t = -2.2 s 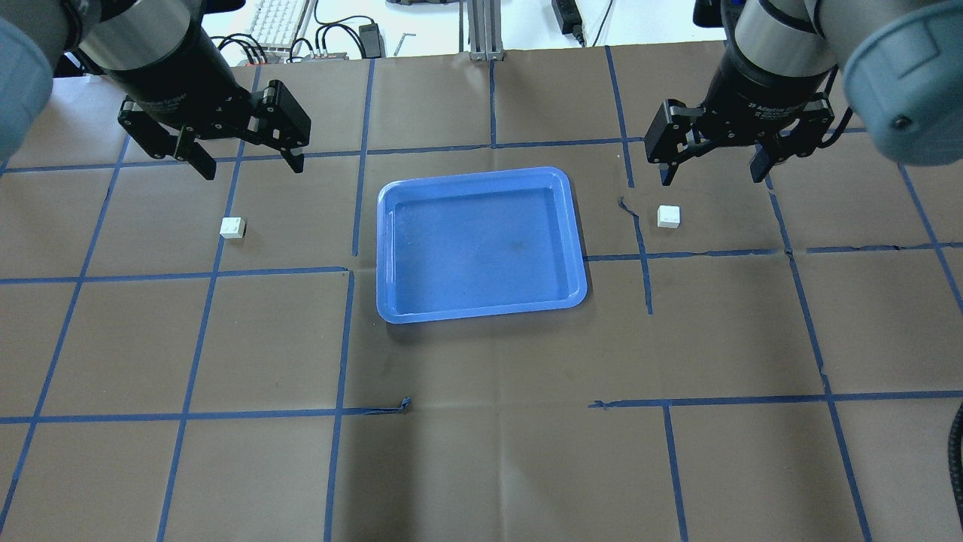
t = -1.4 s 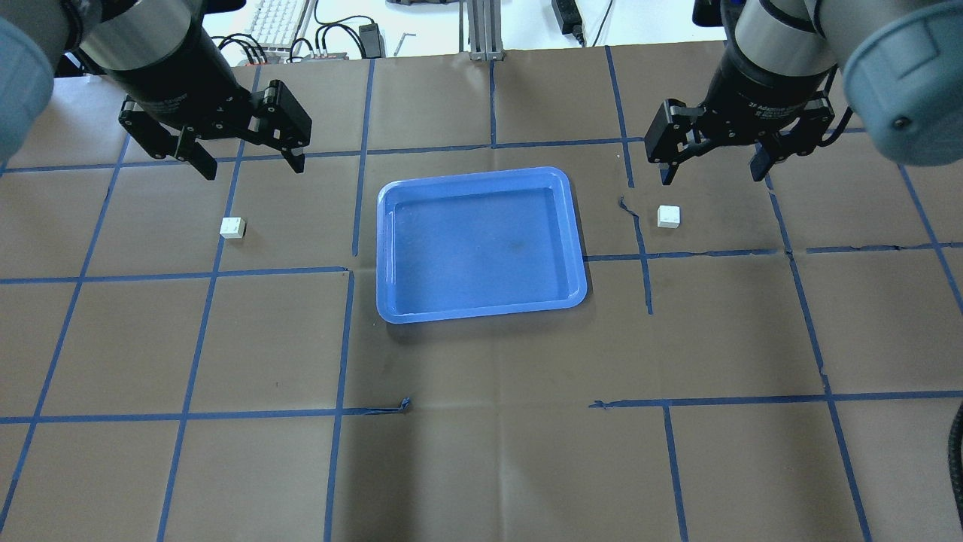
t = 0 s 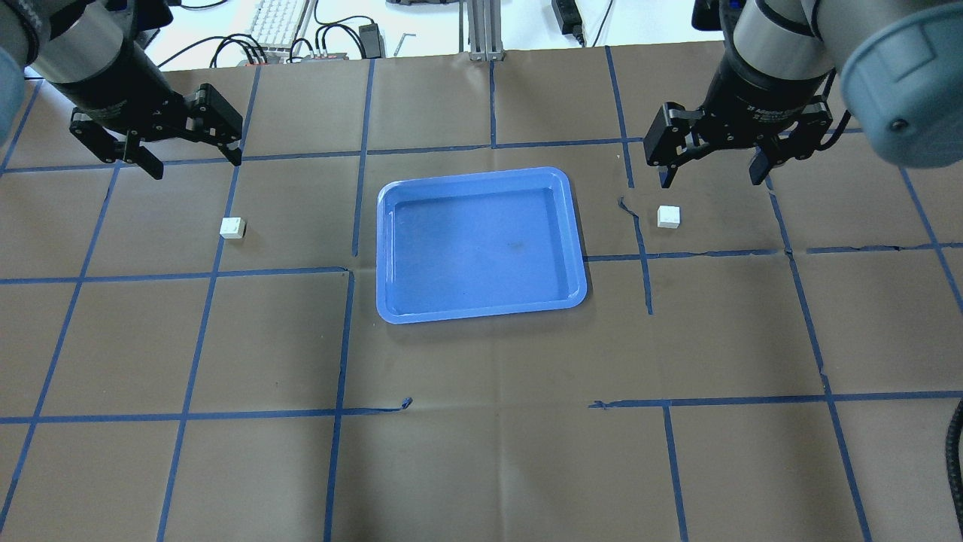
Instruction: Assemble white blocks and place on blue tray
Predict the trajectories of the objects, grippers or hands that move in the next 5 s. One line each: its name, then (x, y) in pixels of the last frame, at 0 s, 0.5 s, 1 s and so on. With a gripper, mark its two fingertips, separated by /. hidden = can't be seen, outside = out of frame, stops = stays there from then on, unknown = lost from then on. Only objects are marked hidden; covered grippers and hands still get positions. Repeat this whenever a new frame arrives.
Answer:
small white block: (232, 227) (232, 227) (232, 227) (232, 227) (232, 227) (232, 227) (232, 227) (248, 213) (313, 199) (407, 214) (459, 244)
robot's left gripper: (170, 178)/(240, 165) (169, 195)/(228, 186) (192, 208)/(246, 200) (205, 212)/(255, 205) (216, 220)/(264, 215) (219, 232)/(264, 228) (231, 235)/(252, 234) (231, 216)/(247, 221) (312, 190)/(320, 204) (408, 209)/(409, 227) (464, 241)/(463, 259)
robot's right gripper: (667, 182)/(749, 180) (670, 183)/(751, 175) (684, 192)/(751, 161) (735, 181)/(764, 128) (757, 149)/(743, 92) (747, 151)/(732, 100) (717, 201)/(707, 157) (692, 242)/(681, 198) (685, 241)/(676, 197) (681, 239)/(674, 195) (675, 229)/(671, 205)

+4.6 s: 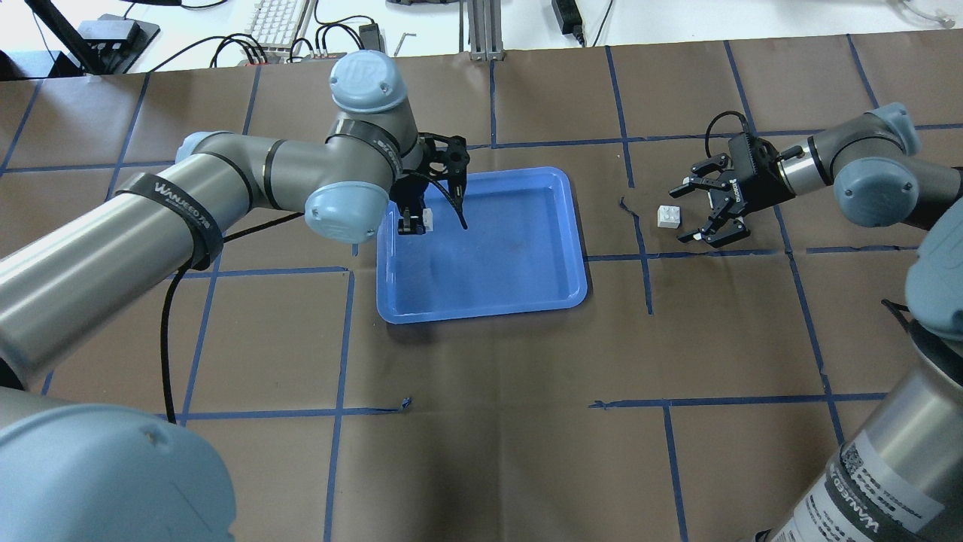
small white block: (423, 220) (467, 249) stops
small white block: (668, 217) (668, 217) (668, 212) (670, 201) (662, 200) (618, 221) (557, 227) (516, 234) (500, 244) (495, 249) (491, 251)
robot's left gripper: (422, 215)/(422, 233) (467, 244)/(466, 262) (474, 246)/(473, 263) (476, 237)/(475, 273) (451, 206)/(451, 255) (378, 199)/(387, 253) (298, 188)/(343, 231) (256, 191)/(326, 206) (245, 195)/(323, 187) (244, 195)/(322, 182) (243, 192)/(321, 179)
robot's right gripper: (681, 239)/(674, 195) (674, 227)/(670, 207) (675, 220)/(672, 203) (683, 194)/(680, 176) (671, 210)/(667, 191) (625, 233)/(620, 214) (561, 237)/(557, 218) (517, 243)/(516, 224) (504, 252)/(504, 235) (500, 257)/(499, 240) (495, 261)/(495, 243)

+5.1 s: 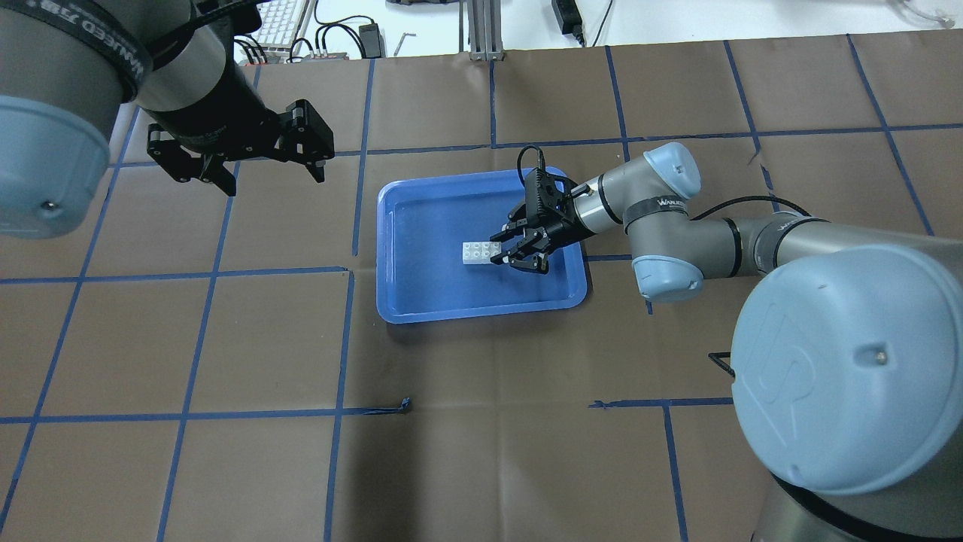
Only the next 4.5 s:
robot's right gripper: (495, 261)/(495, 243) (496, 259)/(495, 242) (496, 258)/(496, 241) (496, 260)/(496, 239) (497, 261)/(496, 237) (499, 251)/(502, 211) (514, 214)/(527, 171) (558, 180)/(581, 139) (611, 155)/(650, 121) (661, 143)/(728, 120)

